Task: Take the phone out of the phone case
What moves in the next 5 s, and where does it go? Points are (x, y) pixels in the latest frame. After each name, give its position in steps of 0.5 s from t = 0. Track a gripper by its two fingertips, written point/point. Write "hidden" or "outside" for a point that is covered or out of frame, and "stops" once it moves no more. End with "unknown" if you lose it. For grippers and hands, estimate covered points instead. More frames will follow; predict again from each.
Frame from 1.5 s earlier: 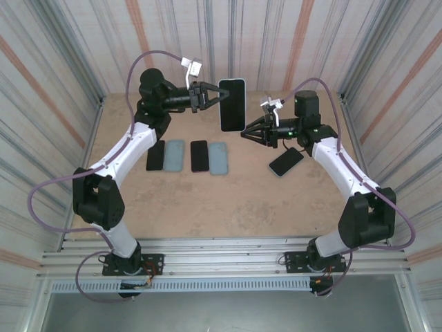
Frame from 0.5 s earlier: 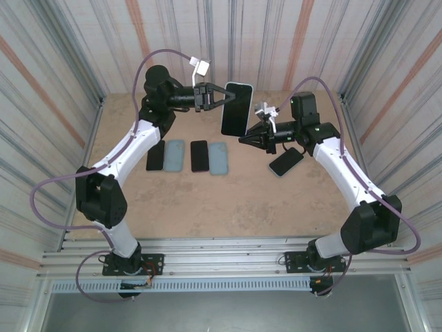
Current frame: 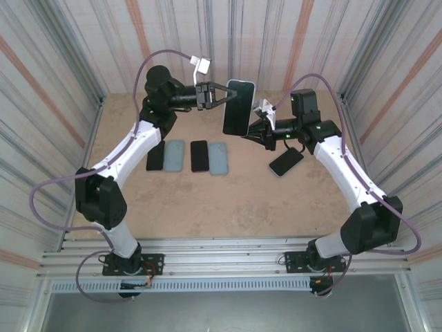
black phone: (239, 108) (240, 107) (241, 106) (242, 106) (241, 106) (240, 106) (239, 106) (238, 105) (236, 105) (231, 109) (227, 113)
light blue phone case: (239, 108) (240, 108) (241, 107) (242, 107) (241, 108) (240, 108) (239, 108) (238, 108) (236, 108) (231, 113) (227, 117)
robot's left gripper: (236, 94)/(236, 94) (236, 89)/(236, 89) (238, 89)/(238, 88) (239, 93)/(239, 92) (237, 95)/(237, 92) (234, 104)/(237, 96) (226, 122)/(230, 111) (236, 126)/(240, 116) (236, 126)/(239, 116) (226, 127)/(228, 117) (220, 125)/(220, 121)
robot's right gripper: (241, 135)/(241, 133) (240, 128)/(241, 124) (242, 129)/(243, 124) (243, 121)/(243, 123) (242, 117)/(241, 118) (239, 118)/(239, 119) (241, 115)/(241, 116) (239, 113)/(239, 114) (235, 115)/(235, 116) (229, 121)/(229, 122) (224, 125)/(224, 125)

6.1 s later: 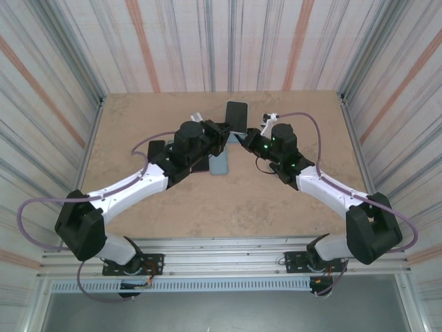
black phone: (236, 117) (244, 118) (239, 121) (236, 129) (241, 149) (244, 151) (244, 151) (244, 153) stops
light blue phone case: (236, 122) (246, 122) (257, 125) (270, 130) (274, 137) (275, 141) (275, 142) (275, 141) (274, 142) (272, 147) (269, 150)
robot's left gripper: (230, 125)/(230, 123) (236, 125)/(236, 123) (225, 117)/(225, 116) (231, 135)/(231, 134) (237, 153)/(238, 152) (241, 156)/(241, 154) (241, 156)/(242, 154) (240, 161)/(242, 155) (239, 166)/(242, 156) (237, 169)/(241, 156) (236, 171)/(241, 158)
robot's right gripper: (234, 132)/(235, 132) (245, 132)/(246, 132) (256, 128)/(257, 129) (268, 139)/(268, 140) (271, 146)/(272, 147) (273, 149)/(274, 150) (273, 150)/(274, 151) (273, 149)/(273, 150) (272, 150)/(273, 151) (271, 155)/(271, 156) (268, 158)/(268, 159)

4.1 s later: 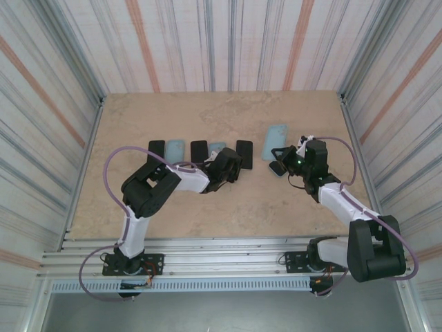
light blue phone case: (274, 142) (271, 148) (268, 150) (265, 150) (263, 151) (262, 153) stops
robot's left gripper: (239, 167)/(242, 156) (236, 170)/(240, 157) (236, 171)/(241, 158) (237, 171)/(242, 158) (239, 169)/(245, 157) (230, 162)/(238, 151) (233, 158)/(242, 149) (233, 161)/(243, 152) (236, 161)/(246, 152) (236, 160)/(246, 152) (231, 156)/(242, 148)
robot's right gripper: (272, 151)/(273, 152) (270, 157)/(271, 158) (267, 157)/(268, 158) (264, 156)/(265, 157) (263, 159)/(264, 160) (260, 160)/(264, 163) (260, 160)/(266, 164) (259, 159)/(266, 163) (261, 161)/(269, 165) (264, 159)/(272, 163) (264, 155)/(273, 159)

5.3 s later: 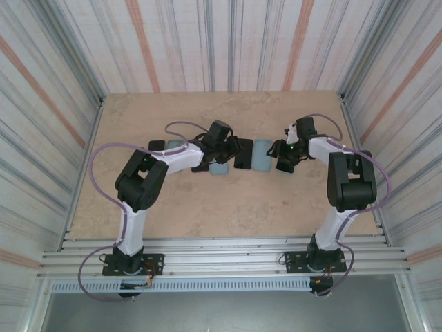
black phone: (287, 157) (287, 157) (287, 157) (286, 154) (286, 151) (285, 147) (277, 148) (272, 150) (263, 147) (254, 135) (255, 126)
light blue phone case: (287, 157) (287, 157) (287, 157) (286, 154) (286, 151) (285, 147) (277, 148) (272, 150) (263, 148) (253, 136) (254, 127)
robot's left gripper: (232, 154)/(244, 146) (231, 147)/(247, 136) (235, 147)/(250, 136) (234, 149)/(248, 136) (234, 148)/(248, 136) (253, 130)/(266, 122) (263, 137)/(273, 133) (268, 136)/(271, 136) (260, 136)/(262, 135) (247, 122)/(248, 121) (248, 109)/(249, 107)
robot's right gripper: (267, 154)/(278, 159) (280, 149)/(298, 156) (276, 156)/(296, 161) (278, 157)/(294, 161) (281, 160)/(297, 165) (276, 149)/(292, 150) (266, 150)/(282, 150) (262, 152)/(276, 151) (262, 151)/(279, 150) (262, 149)/(270, 153) (263, 136)/(264, 139)

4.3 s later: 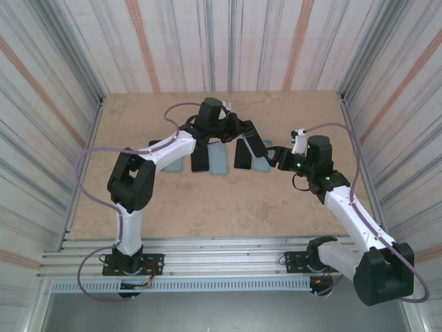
black phone: (253, 139) (254, 130) (255, 121) (256, 112) (257, 111) (257, 111) (254, 111) (253, 112) (250, 111) (243, 111) (243, 112)
light blue phone case: (253, 140) (254, 131) (255, 122) (256, 113) (257, 112) (256, 112) (254, 112) (253, 113) (249, 113) (243, 112) (243, 113)
robot's left gripper: (248, 128)/(249, 126) (248, 112)/(249, 111) (246, 105)/(247, 103) (245, 103)/(246, 101) (246, 102)/(247, 100) (245, 103)/(245, 101) (243, 103)/(243, 101) (243, 102)/(243, 100) (243, 105)/(243, 103) (233, 97)/(234, 96) (232, 100)/(232, 100)
robot's right gripper: (262, 151)/(275, 153) (262, 140)/(264, 144) (262, 132)/(262, 134) (262, 128)/(262, 130) (262, 126)/(262, 128) (258, 128)/(257, 130) (258, 128)/(257, 130) (256, 132)/(256, 132) (256, 135)/(257, 136) (263, 140)/(267, 138) (249, 144)/(252, 139)

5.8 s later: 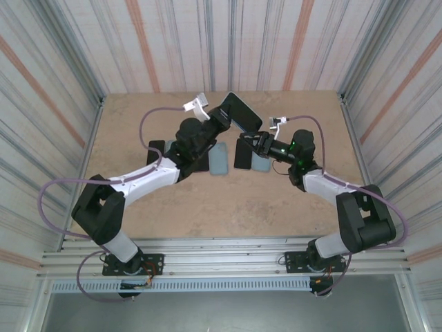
black phone: (241, 113) (238, 109) (237, 108) (239, 109) (241, 116) (243, 123) (240, 133) (238, 143) (237, 147) (243, 132) (251, 113)
light blue phone case: (241, 114) (238, 110) (237, 108) (239, 109) (241, 116) (243, 123) (240, 132) (238, 141) (238, 145) (243, 131) (251, 113)
robot's left gripper: (229, 103)/(231, 102) (221, 100)/(222, 99) (223, 103)/(224, 101) (223, 104)/(223, 102) (212, 109)/(220, 101) (217, 90)/(226, 97) (233, 115)/(235, 123) (238, 127)/(238, 132) (241, 136)/(241, 138) (244, 127)/(244, 128) (246, 102)/(247, 102)
robot's right gripper: (240, 136)/(243, 140) (244, 120)/(243, 125) (243, 117)/(241, 119) (244, 115)/(244, 116) (255, 117)/(255, 117) (251, 126)/(252, 125) (247, 135)/(248, 133) (244, 144)/(245, 142) (245, 147)/(245, 145) (249, 148)/(253, 136) (258, 139)/(266, 140)

